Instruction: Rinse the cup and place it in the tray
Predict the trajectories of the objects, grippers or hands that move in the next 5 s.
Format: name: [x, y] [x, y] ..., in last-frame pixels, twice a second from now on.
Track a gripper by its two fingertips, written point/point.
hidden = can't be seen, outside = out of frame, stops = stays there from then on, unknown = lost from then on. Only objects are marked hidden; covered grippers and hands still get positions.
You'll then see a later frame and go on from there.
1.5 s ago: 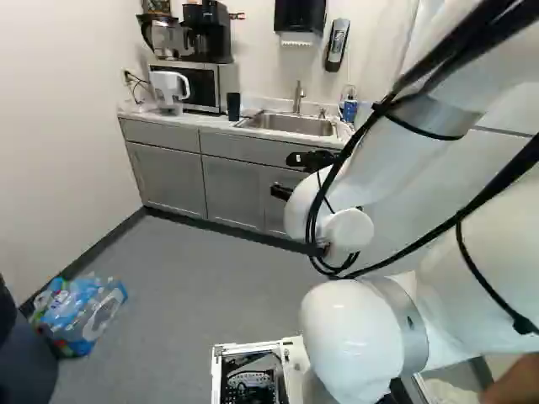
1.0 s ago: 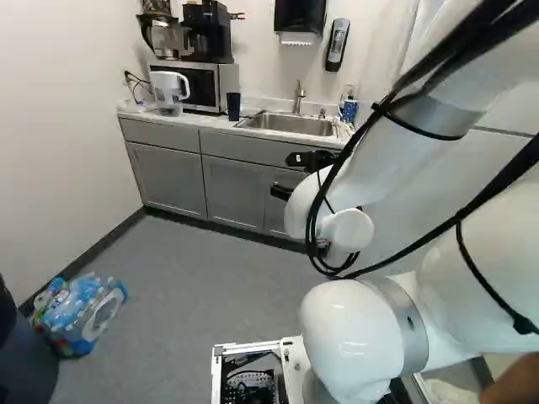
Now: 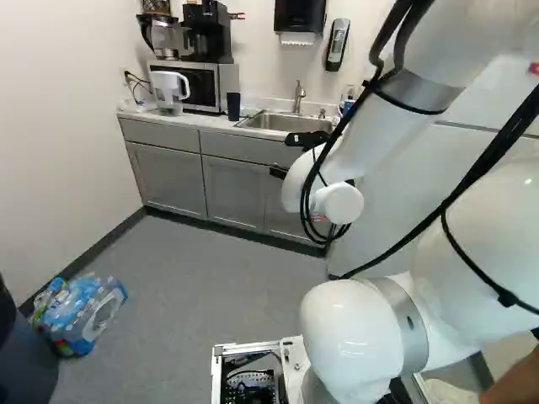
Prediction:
black two-finger gripper: [275, 166]/[321, 173] [275, 155]/[321, 161] [275, 143]/[322, 149] [275, 132]/[322, 138] [275, 124]/[322, 129] [275, 117]/[323, 122] [275, 110]/[324, 115] [275, 104]/[324, 109] [275, 97]/[324, 102] [276, 89]/[325, 93] [277, 81]/[326, 86]

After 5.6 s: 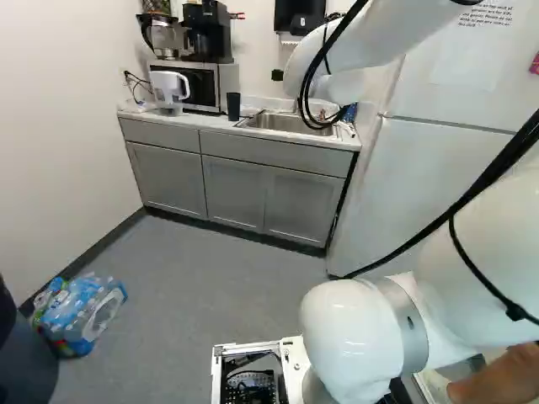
dark plastic cup: [233, 107] [235, 108] [233, 110] [231, 113] [228, 115] [225, 119] [223, 121] [222, 126] [221, 130] stops

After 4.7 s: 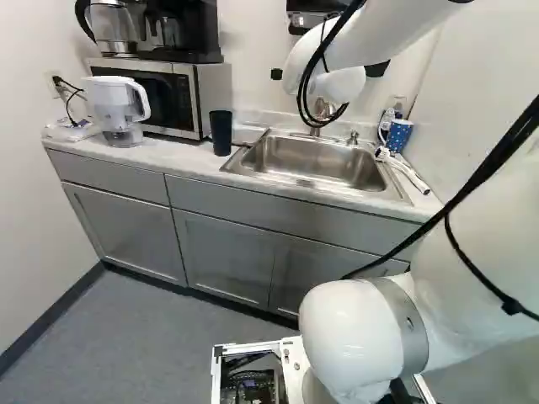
black two-finger gripper: [276, 75]/[324, 79] [276, 77]/[321, 82] [279, 78]/[319, 82] [280, 82]/[319, 86] [281, 90]/[318, 93] [282, 99]/[318, 103] [285, 93]/[321, 97] [288, 87]/[323, 90] [289, 87]/[325, 90] [294, 88]/[333, 91] [303, 90]/[342, 94]

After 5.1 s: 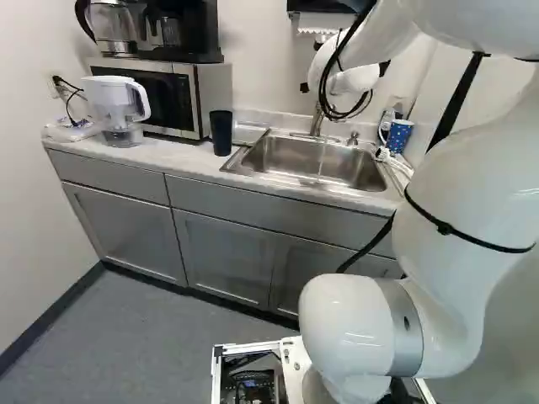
black two-finger gripper: [305, 91]/[344, 94] [311, 102]/[352, 105] [312, 122]/[354, 125] [312, 139]/[353, 142] [307, 150]/[349, 151] [297, 151]/[338, 151] [284, 151]/[324, 149] [269, 150]/[309, 146] [255, 149]/[293, 144] [240, 148]/[278, 144] [226, 147]/[264, 142]

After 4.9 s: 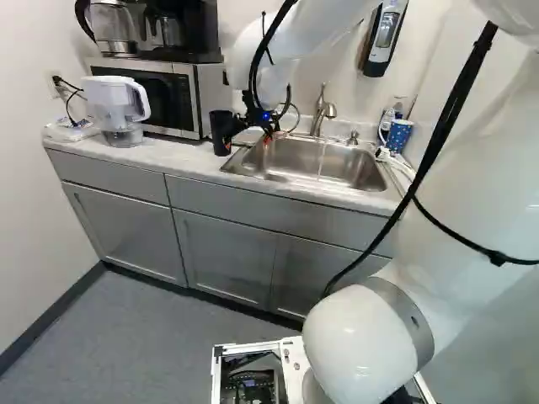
black two-finger gripper: [228, 148]/[266, 143] [217, 144]/[255, 140] [208, 140]/[246, 137] [205, 136]/[242, 135] [202, 130]/[241, 131] [205, 129]/[244, 131] [207, 125]/[247, 129] [207, 123]/[246, 127] [208, 129]/[245, 133] [208, 132]/[242, 136] [216, 132]/[237, 136]

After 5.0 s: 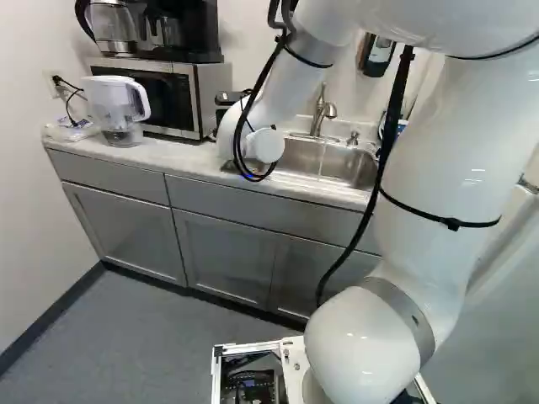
dark plastic cup: [227, 131] [235, 124] [244, 116] [257, 115] [270, 118] hidden hidden hidden hidden hidden hidden
black two-finger gripper: [216, 132]/[237, 136] [224, 124]/[246, 128] [233, 117]/[255, 120] [246, 116]/[268, 119] [259, 119]/[281, 122] [272, 125]/[294, 129] [284, 133]/[306, 136] [297, 140]/[318, 143] [303, 142]/[325, 146] [308, 143]/[330, 147] [311, 144]/[333, 147]

